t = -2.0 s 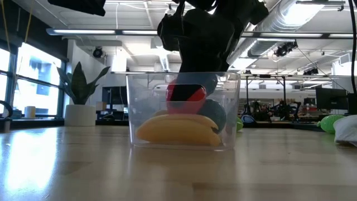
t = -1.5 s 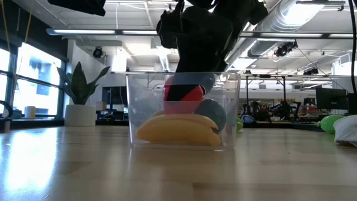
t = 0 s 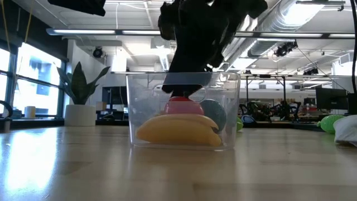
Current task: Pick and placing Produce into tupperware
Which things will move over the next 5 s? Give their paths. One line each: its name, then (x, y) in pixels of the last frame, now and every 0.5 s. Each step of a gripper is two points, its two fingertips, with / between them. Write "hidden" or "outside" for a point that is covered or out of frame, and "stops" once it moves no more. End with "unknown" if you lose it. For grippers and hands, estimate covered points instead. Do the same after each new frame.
robot's right gripper: (165, 91)/(172, 103) (176, 17)/(188, 29) (215, 46)/(229, 46) (225, 65)/(231, 72) (239, 73)/(240, 78) (233, 94)/(229, 96) (235, 113)/(231, 115) (234, 122)/(230, 123) (232, 126)/(228, 127) (232, 129)/(229, 130) (231, 129)/(227, 130)

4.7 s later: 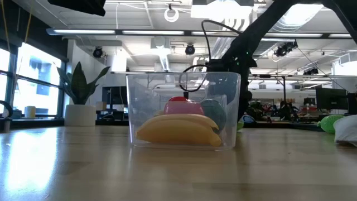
green pear: (231, 123) (231, 123) (231, 123) (231, 123) (231, 123) (231, 123) (231, 123) (229, 114) (225, 91) (218, 66) (203, 41)
robot's right gripper: (232, 129)/(228, 130) (230, 129)/(227, 130) (231, 129)/(228, 130) (231, 130)/(229, 130) (230, 130)/(228, 130) (230, 129)/(228, 130) (230, 129)/(228, 129) (228, 125)/(227, 125) (224, 105)/(225, 107) (217, 70)/(217, 75) (202, 42)/(199, 49)

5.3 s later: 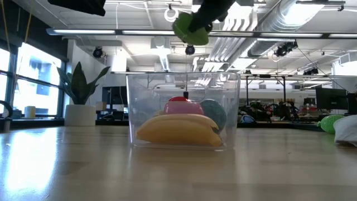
green pear: (191, 30) (176, 69) (177, 79) (179, 88) (180, 97) (181, 98) (183, 99) stops
robot's right gripper: (189, 32)/(185, 42) (173, 74)/(174, 81) (179, 94)/(180, 98) (178, 101)/(179, 104) (178, 105)/(179, 108) (182, 107)/(183, 110) (182, 107)/(182, 109) (182, 107)/(182, 109) (182, 106)/(181, 109) (180, 104)/(180, 108) (179, 84)/(181, 92)

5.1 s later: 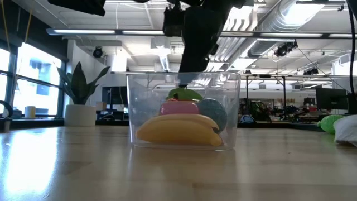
robot's right gripper: (181, 79)/(183, 87) (209, 58)/(214, 64) (241, 63)/(242, 63) (240, 65)/(243, 64) (239, 65)/(252, 64) (258, 62)/(270, 58) (283, 71)/(300, 71) (307, 87)/(330, 87) (309, 88)/(333, 87) (308, 98)/(329, 94) (312, 110)/(332, 105)

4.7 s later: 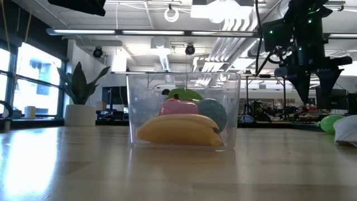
robot's right gripper: (306, 101)/(326, 96) (311, 113)/(332, 110) (314, 112)/(336, 108) (315, 112)/(339, 109) (315, 112)/(342, 109) (313, 108)/(340, 107) (321, 92)/(340, 88) (325, 104)/(344, 100) (325, 113)/(339, 109) (332, 120)/(345, 115) (335, 127)/(348, 122)

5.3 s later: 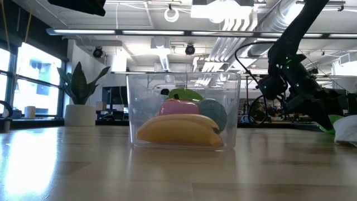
bumpy green gourd: (333, 124) (332, 124) (333, 124) (333, 124) (334, 124) (334, 124) (334, 124) (332, 118) (311, 99) (270, 70) (235, 54)
robot's right gripper: (334, 129)/(347, 124) (328, 131)/(342, 126) (328, 131)/(343, 126) (330, 130)/(344, 125) (330, 130)/(342, 126) (331, 130)/(342, 126) (331, 130)/(342, 126) (327, 123)/(339, 120) (302, 103)/(315, 103) (259, 69)/(269, 73) (225, 52)/(233, 61)

